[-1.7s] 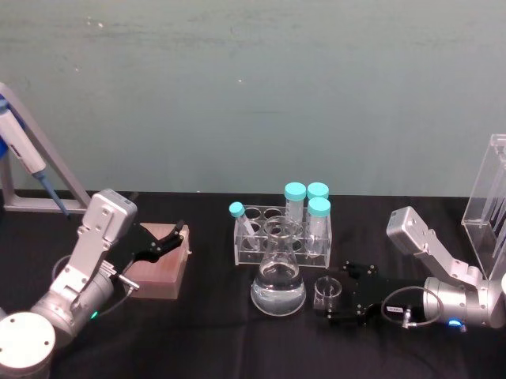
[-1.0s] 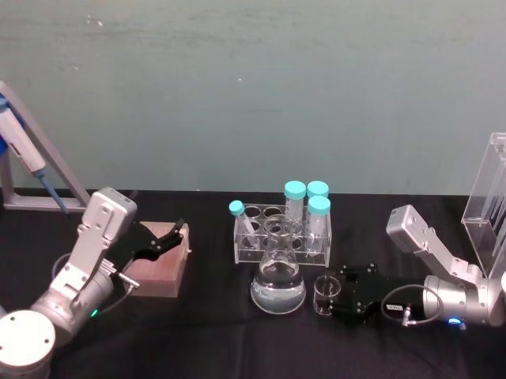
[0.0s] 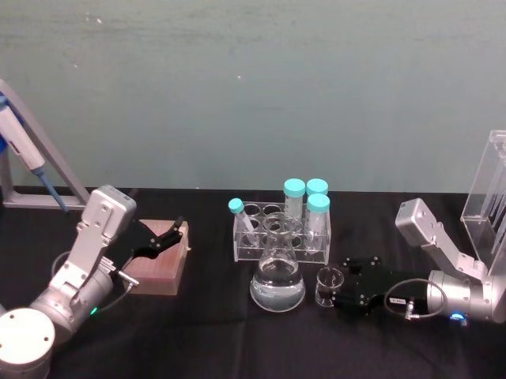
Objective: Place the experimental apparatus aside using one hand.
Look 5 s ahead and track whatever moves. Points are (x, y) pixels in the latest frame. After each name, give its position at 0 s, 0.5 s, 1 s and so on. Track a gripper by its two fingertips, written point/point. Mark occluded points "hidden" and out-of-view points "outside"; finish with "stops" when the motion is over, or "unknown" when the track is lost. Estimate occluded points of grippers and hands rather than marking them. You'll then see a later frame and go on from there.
small glass beaker: (329, 287) (337, 272) (354, 256) (374, 242) (389, 227) (406, 220) (413, 217) (421, 216) (426, 218) stops
robot's right gripper: (322, 292)/(331, 272) (329, 278)/(339, 259) (345, 258)/(359, 241) (366, 244)/(382, 230) (380, 228)/(399, 216) (398, 219)/(418, 210) (408, 215)/(430, 208) (417, 214)/(439, 207) (424, 215)/(447, 208) stops

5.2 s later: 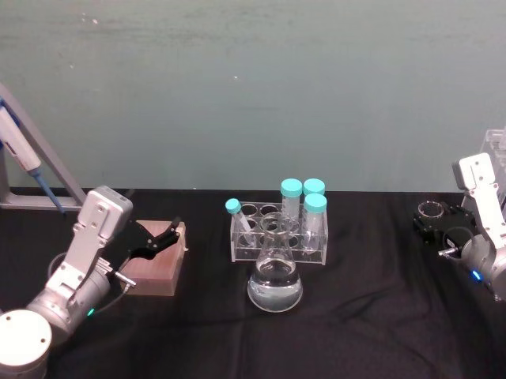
robot's right gripper: (423, 217)/(445, 210) (424, 217)/(445, 210) (415, 221)/(454, 208) (414, 221)/(456, 208) (413, 219)/(455, 204) (400, 212)/(442, 193) (381, 221)/(420, 197) (365, 233)/(399, 204) (347, 244)/(376, 211) (324, 251)/(348, 213) (308, 257)/(328, 217)

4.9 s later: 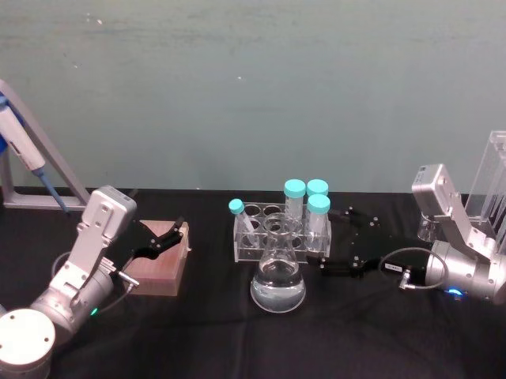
conical flask with liquid: (278, 270) (278, 270) (278, 270) (278, 270) (278, 270) (278, 270) (279, 270) (279, 270) (280, 269) (281, 266) (287, 263)
robot's right gripper: (309, 256)/(330, 217) (300, 256)/(319, 216) (286, 257)/(304, 216) (275, 256)/(292, 215) (267, 256)/(284, 215) (267, 256)/(284, 217) (267, 256)/(284, 216) (270, 248)/(280, 224) (271, 245)/(279, 226) (273, 248)/(282, 229) (281, 244)/(290, 226)

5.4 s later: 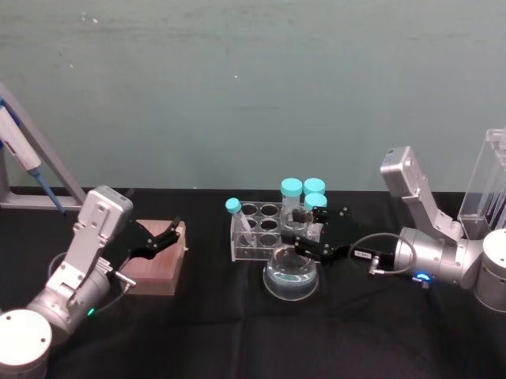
conical flask with liquid: (293, 257) (301, 257) (310, 256) (316, 256) (326, 257) (342, 258) (358, 258) (376, 256) (392, 252) (407, 251) (422, 254)
robot's right gripper: (288, 236)/(298, 218) (297, 232)/(308, 215) (305, 230)/(316, 213) (312, 228)/(323, 212) (321, 229)/(333, 212) (333, 231)/(346, 215) (353, 228)/(366, 214) (370, 224)/(385, 211) (387, 220)/(404, 208) (402, 215)/(420, 205) (418, 219)/(437, 210)

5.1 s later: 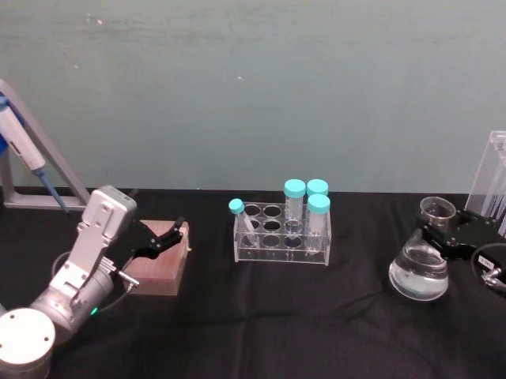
conical flask with liquid: (425, 254) (440, 251) (447, 249) (451, 249) (452, 252) (448, 252) stops
robot's right gripper: (421, 220)/(441, 212) (436, 218)/(457, 210) (444, 216)/(465, 208) (448, 215)/(469, 209) (450, 218)/(472, 211) (445, 215)/(466, 208) (444, 217)/(465, 210) (441, 218)/(462, 212) (440, 219)/(461, 213) (437, 220)/(464, 212) (429, 224)/(473, 210)

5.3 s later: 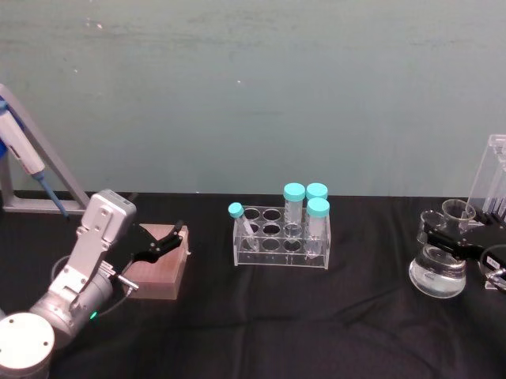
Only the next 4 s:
robot's right gripper: (429, 224)/(473, 210) (435, 224)/(481, 209) (444, 233)/(491, 218) (435, 242)/(481, 222) (402, 250)/(441, 223) stops

